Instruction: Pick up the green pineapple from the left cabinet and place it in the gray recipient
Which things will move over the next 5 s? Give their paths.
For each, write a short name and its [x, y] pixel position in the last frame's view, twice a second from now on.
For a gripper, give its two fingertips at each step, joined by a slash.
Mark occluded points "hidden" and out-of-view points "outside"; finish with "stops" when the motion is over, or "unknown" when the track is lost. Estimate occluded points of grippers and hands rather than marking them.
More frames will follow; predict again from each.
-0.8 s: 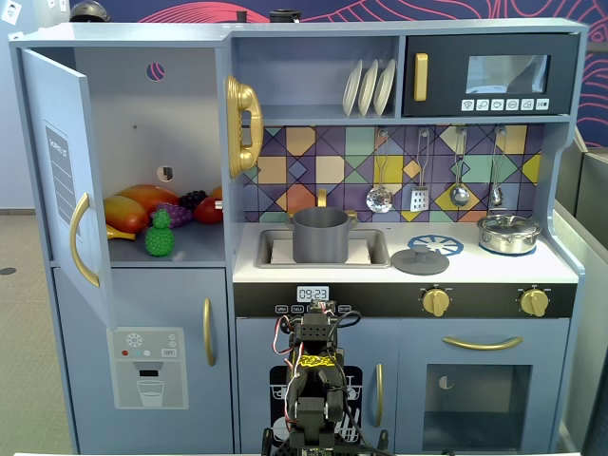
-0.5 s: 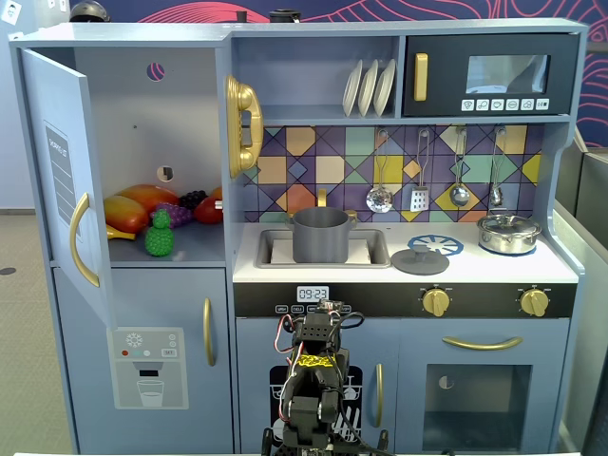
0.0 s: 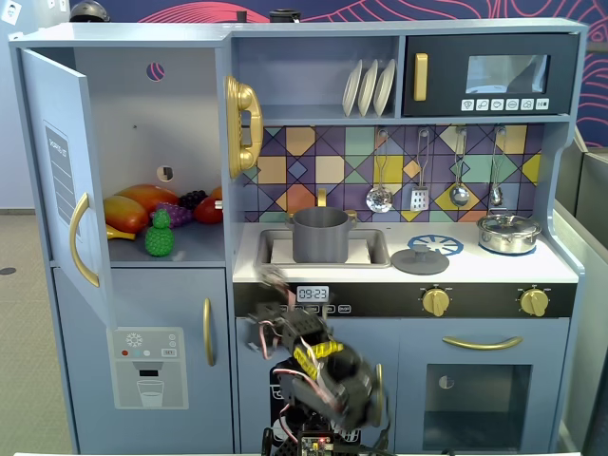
green toy pineapple: [160, 235] [160, 235] [160, 235] [160, 234] [161, 232] [158, 230] [176, 220] [272, 193] hidden hidden hidden
black robot gripper: [247, 316]/[253, 313] [181, 279]/[186, 276] [161, 265]/[186, 254] [144, 251]/[185, 236] [142, 244]/[180, 235] [137, 238]/[171, 234] [157, 231]/[189, 226] [256, 201]/[286, 199] [297, 191]/[326, 191] [303, 194]/[343, 193] [302, 231]/[328, 231]

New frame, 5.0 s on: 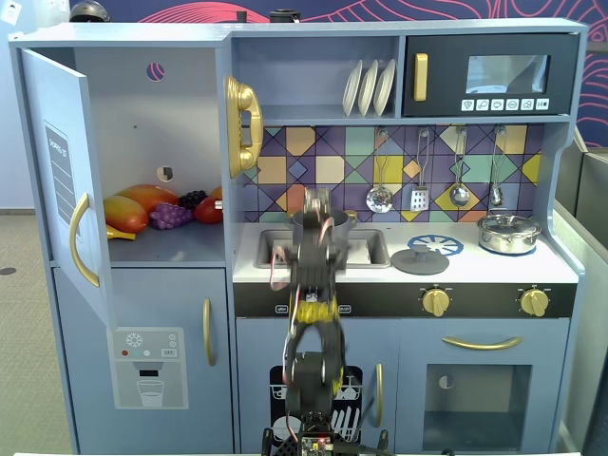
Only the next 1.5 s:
black robot gripper: [302, 231]/[328, 231] [314, 300]/[320, 300] [312, 303]/[318, 303] [311, 306]/[316, 306]

